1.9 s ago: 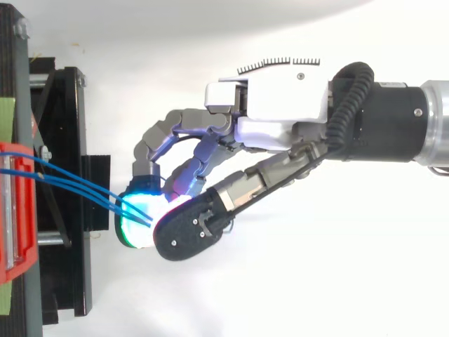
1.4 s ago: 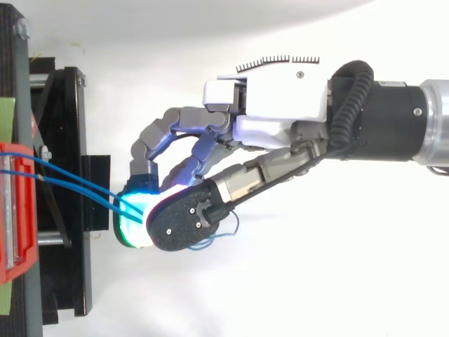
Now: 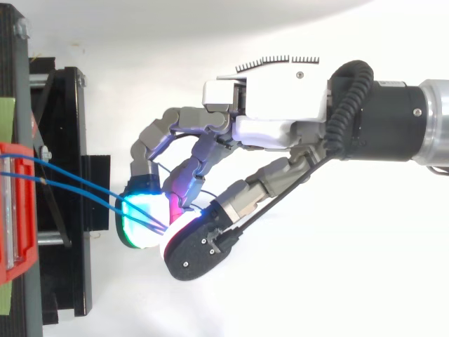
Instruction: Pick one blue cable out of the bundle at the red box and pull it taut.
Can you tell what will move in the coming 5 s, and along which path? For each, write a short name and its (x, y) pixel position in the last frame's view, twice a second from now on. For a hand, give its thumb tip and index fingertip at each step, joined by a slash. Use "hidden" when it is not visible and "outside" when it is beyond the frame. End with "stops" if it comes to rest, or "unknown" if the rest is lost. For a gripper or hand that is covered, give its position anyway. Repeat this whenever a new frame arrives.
blue cable: (118, 197) (121, 195) (124, 192) (125, 191) (122, 192) (120, 192) (118, 191) (120, 185) (122, 178) (122, 172) (122, 171)
blue cable: (111, 207) (115, 207) (118, 207) (120, 206) (117, 203) (115, 200) (114, 196) (116, 187) (119, 179) (119, 176) (119, 175)
blue cable: (112, 209) (115, 211) (118, 214) (119, 215) (117, 213) (116, 211) (115, 209) (117, 199) (119, 189) (119, 185) (119, 185)
robot hand: (168, 265)/(143, 243) (159, 252)/(139, 242) (151, 239)/(134, 241) (148, 235)/(132, 240) (151, 243)/(134, 240) (155, 251)/(136, 241) (166, 259)/(138, 239) (160, 236)/(140, 227) (158, 220)/(144, 213) (164, 218)/(146, 203) (166, 216)/(144, 200)

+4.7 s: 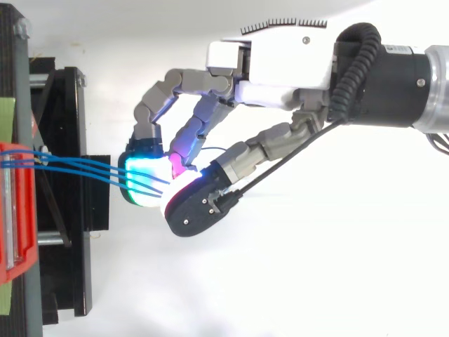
blue cable: (119, 176) (119, 174) (119, 173) (98, 200) (96, 229) (96, 234) (95, 234) (95, 234) (95, 235) (94, 239) (94, 239)
blue cable: (119, 185) (119, 185) (119, 185) (106, 215) (102, 238) (102, 243) (102, 244) (102, 244) (102, 245) stops
robot hand: (167, 219)/(146, 201) (165, 214)/(143, 199) (163, 211)/(145, 198) (177, 225)/(147, 199) (171, 220)/(147, 199) (164, 213)/(148, 199) (160, 208)/(148, 198) (161, 207)/(148, 199) (154, 187)/(146, 203) (146, 160)/(152, 206) (152, 192)/(149, 206)

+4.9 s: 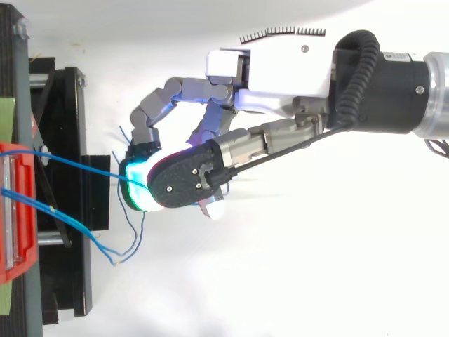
blue cable: (94, 239) (93, 239) (93, 240) (92, 241) (92, 242) (92, 242) (87, 239) stops
blue cable: (101, 248) (100, 248) (100, 250) (100, 252) (100, 253) (100, 253) (93, 262) (86, 274) stops
robot hand: (149, 185)/(148, 206) (163, 220)/(153, 206) (165, 218)/(155, 205) (167, 217)/(157, 204) (169, 216)/(158, 204) (170, 216)/(160, 204) (176, 216)/(165, 205) (182, 217)/(168, 208) (179, 218)/(162, 208) stops

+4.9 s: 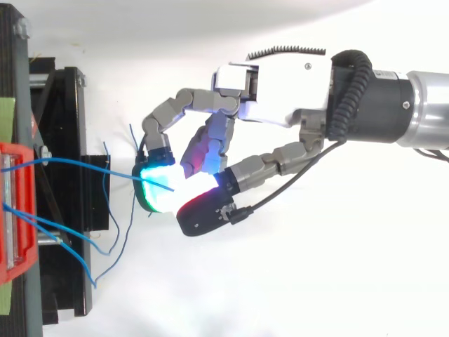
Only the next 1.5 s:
robot's hand: (214, 197) (212, 198) (200, 197) (186, 194)

